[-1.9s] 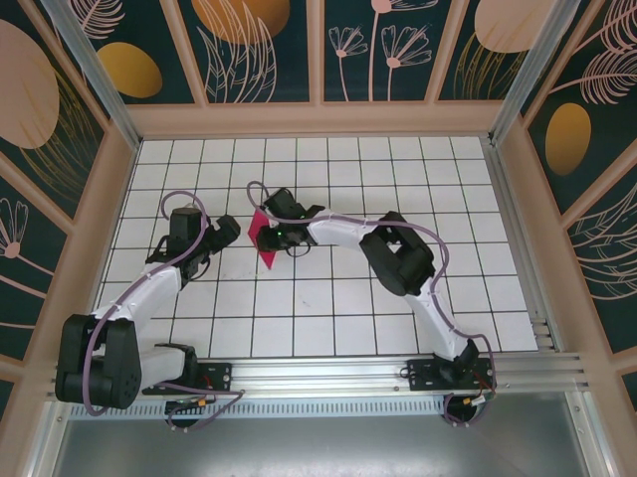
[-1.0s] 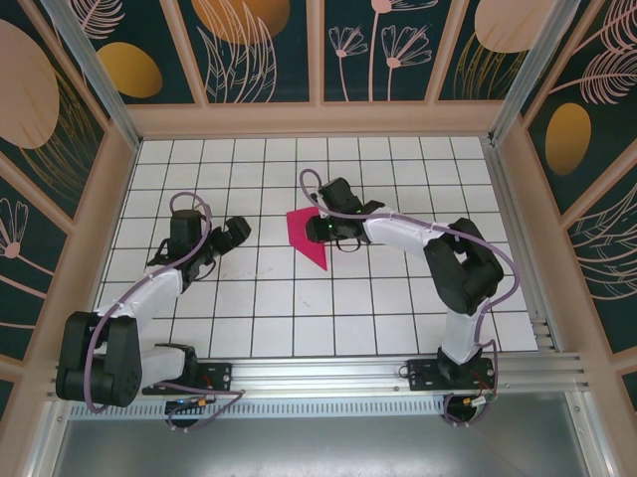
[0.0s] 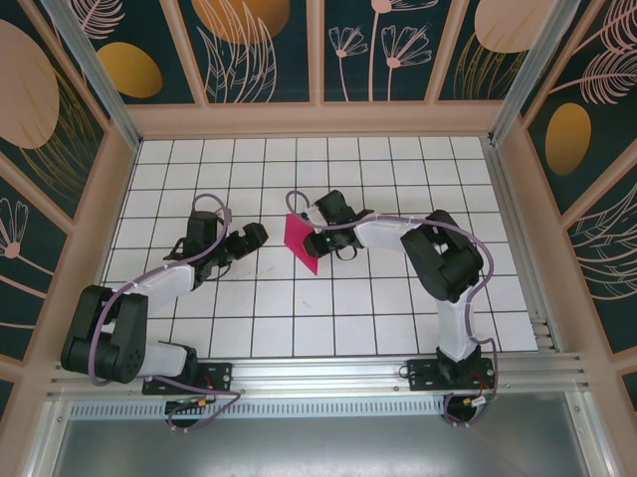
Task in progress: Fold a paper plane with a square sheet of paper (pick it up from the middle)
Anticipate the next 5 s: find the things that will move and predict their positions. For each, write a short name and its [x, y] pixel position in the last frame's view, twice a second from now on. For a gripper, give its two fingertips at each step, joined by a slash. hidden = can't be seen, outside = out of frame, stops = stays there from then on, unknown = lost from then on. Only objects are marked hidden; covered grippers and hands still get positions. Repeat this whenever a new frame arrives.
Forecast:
pink paper sheet: [303, 240] [302, 247] [302, 247] [303, 251] [309, 250] stops
robot's left gripper: [243, 247]/[265, 234] [252, 253]/[272, 241] [244, 249]/[265, 236] [244, 250]/[265, 237] [247, 251]/[267, 238] [261, 258]/[280, 246] [282, 267]/[300, 255] [298, 267]/[310, 257] [301, 265]/[312, 254] [295, 263]/[307, 251] [295, 268]/[307, 255]
robot's right gripper: [308, 248]/[312, 246] [307, 254]/[312, 251] [290, 254]/[295, 253] [300, 265]/[305, 263] [317, 246]/[324, 244] [319, 250]/[324, 249] [327, 253]/[332, 253] [327, 252]/[332, 253] [328, 252]/[332, 253] [328, 253]/[333, 253] [323, 259]/[328, 260]

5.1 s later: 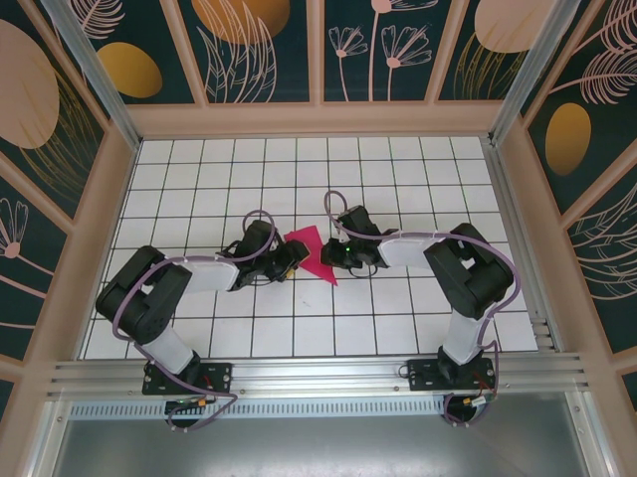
robot's left gripper: [297, 266]/[308, 255] [303, 259]/[306, 255] [303, 259]/[304, 258] [305, 255]/[306, 254] [305, 255]/[305, 254] [305, 255]/[305, 254] [305, 255]/[305, 254] [305, 255]/[305, 254] [294, 256]/[304, 246] [280, 249]/[292, 237] [291, 243]/[299, 236]
robot's right gripper: [323, 259]/[327, 260] [323, 259]/[327, 260] [322, 251]/[334, 249] [314, 267]/[325, 256] [314, 268]/[322, 259] [313, 265]/[319, 256] [310, 266]/[317, 257] [310, 265]/[315, 258] [313, 261]/[314, 260] [312, 257]/[313, 256] [314, 256]/[315, 256]

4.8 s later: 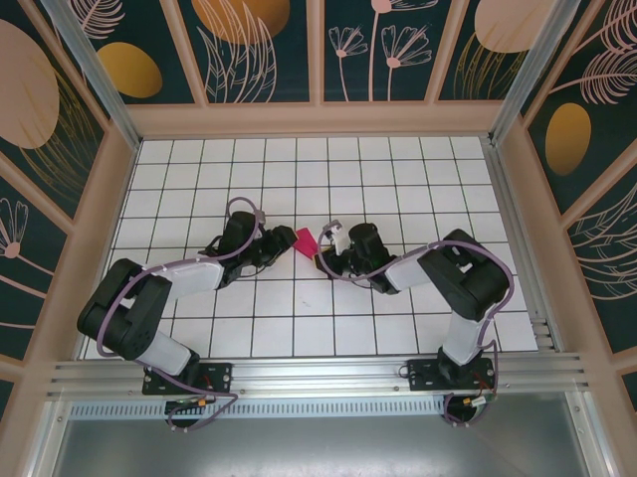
robot's left gripper: [285, 248]/[296, 238] [296, 242]/[303, 236] [304, 244]/[310, 239] [307, 245]/[313, 240] stops

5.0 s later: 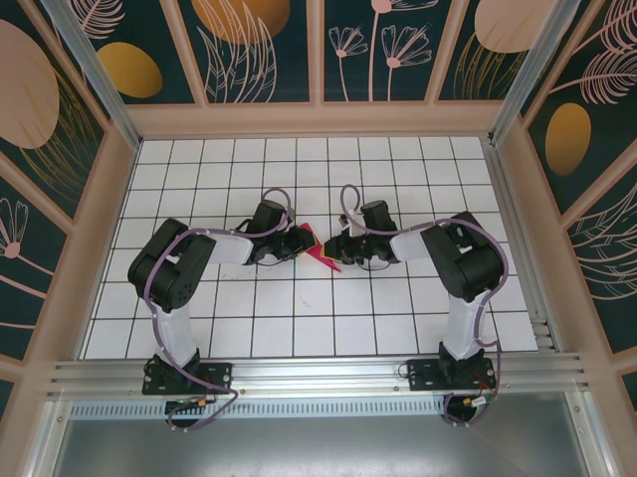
robot's right gripper: [321, 254]/[324, 255] [325, 257]/[325, 257] [326, 251]/[329, 252] [325, 260]/[329, 261] [327, 261]/[327, 261] [328, 260]/[328, 260] [329, 260]/[329, 260] [329, 260]/[329, 260] [328, 260]/[328, 260] [331, 260]/[333, 261] [333, 264]/[334, 264]

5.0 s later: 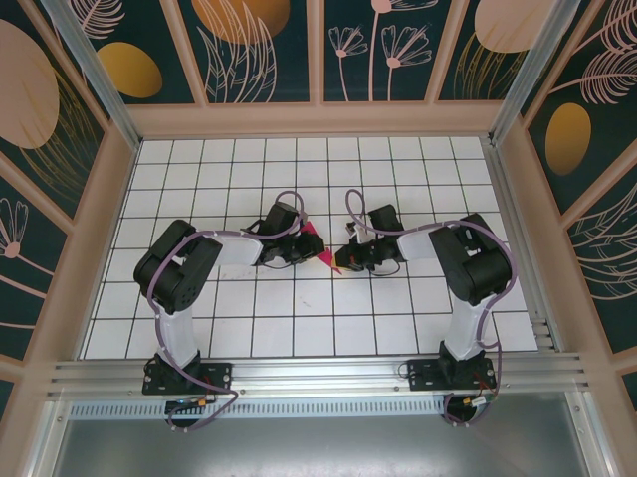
robot's right gripper: [333, 264]/[334, 264] [334, 265]/[335, 265] [336, 266]/[337, 266] [339, 269]/[341, 269] [342, 266]/[345, 267] [326, 263]/[328, 263] [332, 266]/[333, 266] [337, 270]/[338, 270] [350, 274]/[351, 274] [329, 257]/[330, 257] [332, 261]/[332, 261]

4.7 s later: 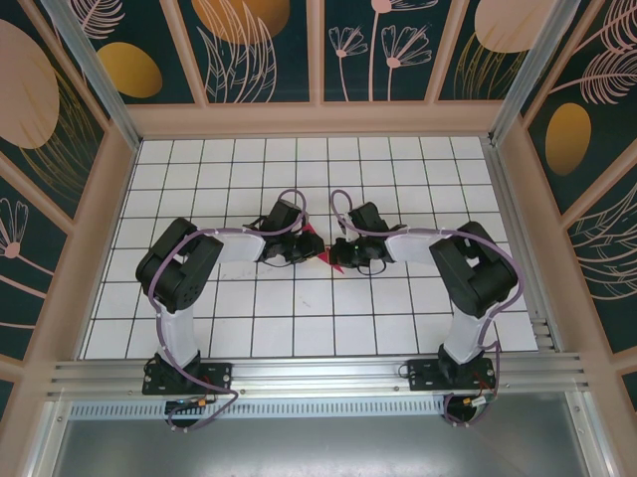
robot's left gripper: [317, 252]/[322, 250] [316, 249]/[323, 246] [303, 229]/[312, 227] [304, 236]/[313, 234] [299, 235]/[309, 235] [297, 234]/[306, 234] [277, 224]/[287, 221] [286, 211]/[293, 208] [314, 246]/[318, 244] [313, 248]/[318, 246] [307, 245]/[312, 242]

